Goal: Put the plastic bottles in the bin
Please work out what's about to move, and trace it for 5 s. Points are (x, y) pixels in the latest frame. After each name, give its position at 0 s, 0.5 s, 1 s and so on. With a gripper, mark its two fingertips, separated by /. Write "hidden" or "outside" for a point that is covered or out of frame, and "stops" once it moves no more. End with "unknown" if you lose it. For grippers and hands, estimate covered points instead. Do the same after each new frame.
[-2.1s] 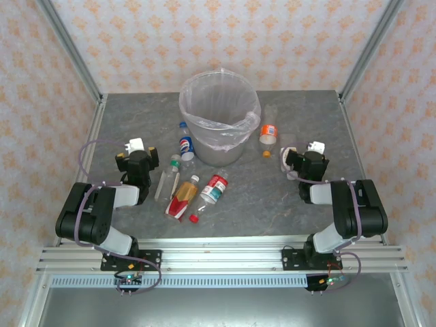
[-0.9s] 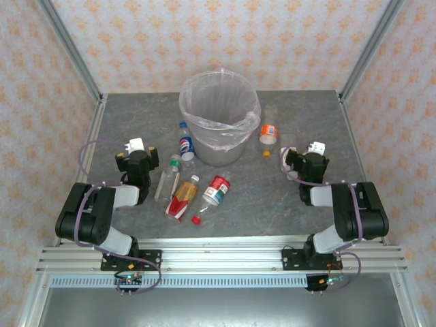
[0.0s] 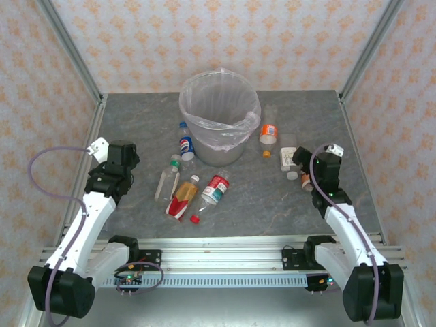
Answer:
small clear bottle with white cap: hidden (108, 215) (108, 213) (117, 209) (130, 203) (139, 197) (141, 175) (146, 142) (169, 85) (209, 82) (221, 102)
robot's left gripper: (100, 168)/(123, 151) (89, 198)/(109, 180) (98, 206)/(117, 190) (106, 205)/(125, 189) (116, 197)/(133, 187) (123, 191)/(134, 186) (130, 162)/(141, 156) (127, 129)/(138, 123) (153, 72)/(163, 66) (210, 65)/(221, 64) (222, 94)/(232, 94)
robot's right gripper: (303, 150)/(324, 162) (298, 152)/(317, 165) (301, 153)/(320, 167) (303, 152)/(322, 167) (307, 145)/(326, 161) (306, 142)/(325, 157) (304, 140)/(322, 156) (303, 137)/(319, 153) (294, 135)/(310, 148) (288, 141)/(305, 151) (287, 142)/(305, 152)

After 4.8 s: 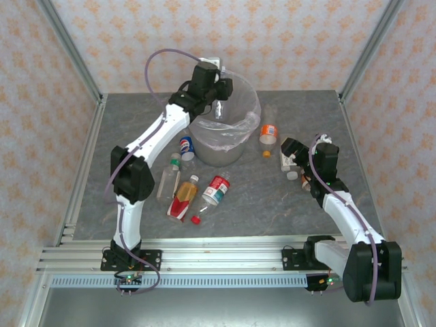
small clear bottle with white cap: (220, 95) (222, 112) hidden hidden (223, 132) stops
orange-labelled bottle: (269, 130) (269, 130) (269, 130) (269, 130) (269, 130) (268, 130) (267, 130) (264, 130) (261, 130) stops
robot's left gripper: (217, 83)/(227, 83) (223, 102)/(234, 103) (220, 113)/(231, 115) (217, 115)/(235, 116) (217, 102)/(241, 103) (203, 107)/(228, 106) (187, 108)/(212, 102) (172, 114)/(198, 106) (165, 118)/(189, 106) (165, 121)/(190, 111) (162, 121)/(186, 112)
robot's right gripper: (287, 141)/(305, 152) (291, 142)/(310, 153) (296, 142)/(314, 155) (300, 147)/(319, 162) (300, 151)/(321, 163) (302, 151)/(325, 159) (302, 156)/(319, 158) (303, 156)/(315, 158) (302, 159)/(314, 161) (302, 164)/(309, 166) (309, 163)/(316, 165)

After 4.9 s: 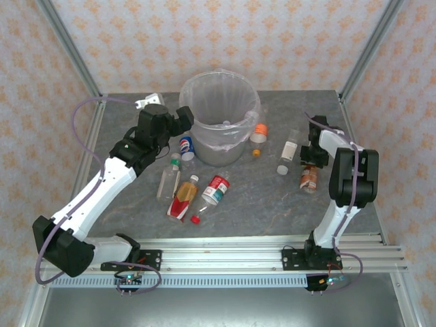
brown-labelled bottle: (310, 174) (314, 163) (294, 137) (271, 108) (242, 75) (238, 88) (234, 100) (230, 108) (230, 115) (225, 123) (223, 129)
robot's left gripper: (161, 121)/(186, 111) (153, 121)/(176, 109) (143, 128)/(165, 113) (141, 131)/(164, 116) (141, 134)/(164, 120) (138, 138)/(161, 123) (137, 138)/(160, 123) (137, 138)/(161, 124) (139, 139)/(163, 126) (140, 141)/(164, 128) (141, 143)/(166, 132)
robot's right gripper: (307, 165)/(314, 166) (316, 149)/(323, 151) (302, 128)/(309, 132) (277, 85)/(283, 89) (235, 50)/(240, 53) (223, 61)/(230, 61) (223, 87)/(230, 84) (220, 103)/(226, 99) (219, 114)/(226, 108) (217, 116)/(227, 107) (221, 115)/(240, 99)

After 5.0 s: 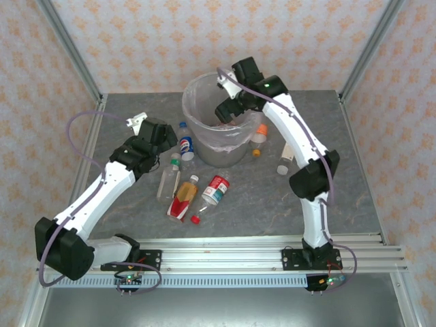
clear bottle with green neck band: (169, 180) (169, 180) (169, 180) (169, 180) (170, 179) (171, 178) (170, 176) (168, 171) (162, 161) (153, 135) (147, 101)
robot's left gripper: (142, 143)/(166, 132) (146, 146)/(170, 137) (149, 155)/(174, 147) (153, 171)/(178, 167) (158, 183)/(180, 183) (165, 183)/(180, 184) (166, 181)/(179, 182) (162, 177)/(175, 177) (156, 168)/(169, 167) (143, 149)/(156, 145) (146, 109)/(159, 104)
robot's right gripper: (221, 114)/(240, 99) (224, 92)/(248, 80) (244, 111)/(271, 103) (258, 110)/(286, 109) (263, 110)/(291, 111) (263, 110)/(291, 111) (263, 111)/(290, 113) (264, 112)/(291, 114) (266, 112)/(293, 115) (275, 116)/(298, 126) (277, 121)/(298, 133)

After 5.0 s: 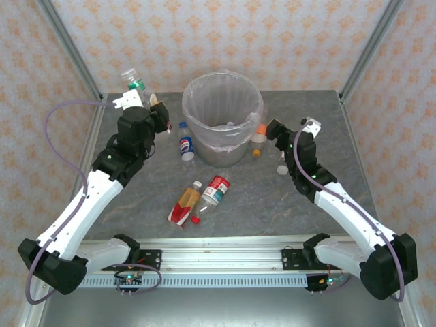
clear bottle with green neck band: (147, 101) (184, 69) (200, 80) (216, 91) (229, 100) (227, 110) hidden (221, 134) stops
robot's left gripper: (145, 110)/(159, 105) (182, 77)/(195, 74) (207, 78)/(219, 78) (220, 95)/(232, 97) (220, 106)/(231, 108) (219, 115)/(233, 117) (218, 114)/(235, 116) (220, 102)/(240, 105) (221, 99)/(244, 102) (183, 108)/(209, 107) (138, 128)/(163, 114)
robot's right gripper: (277, 121)/(298, 133) (280, 122)/(301, 134) (282, 123)/(303, 135) (284, 124)/(305, 137) (284, 126)/(305, 138) (283, 127)/(305, 140) (282, 129)/(304, 141) (290, 133)/(311, 147) (288, 141)/(308, 154) (282, 152)/(302, 163) (278, 150)/(298, 160)

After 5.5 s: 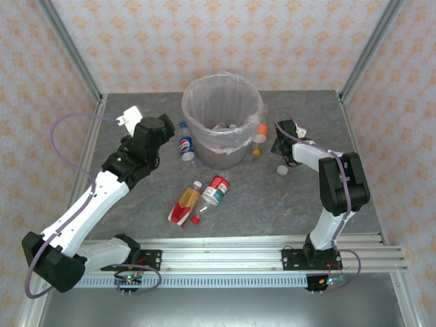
clear bottle with white label: (288, 151) (287, 150) (288, 147) (293, 140) (293, 128) (288, 112) (278, 93) (260, 80) (244, 80) (238, 84) (236, 91)
robot's left gripper: (136, 133)/(161, 118) (137, 133)/(162, 119) (138, 133)/(163, 120) (141, 135)/(166, 121) (143, 135)/(168, 122) (150, 137)/(173, 124) (150, 136)/(173, 124) (150, 136)/(173, 124) (147, 138)/(170, 125) stops
robot's right gripper: (281, 148)/(297, 155) (283, 148)/(296, 153) (286, 149)/(295, 153) (291, 137)/(300, 141) (290, 123)/(299, 128) (283, 108)/(291, 110) (275, 85)/(282, 86) (251, 79)/(258, 81) (236, 76)/(244, 76) (230, 79)/(239, 78) (225, 94)/(234, 91)

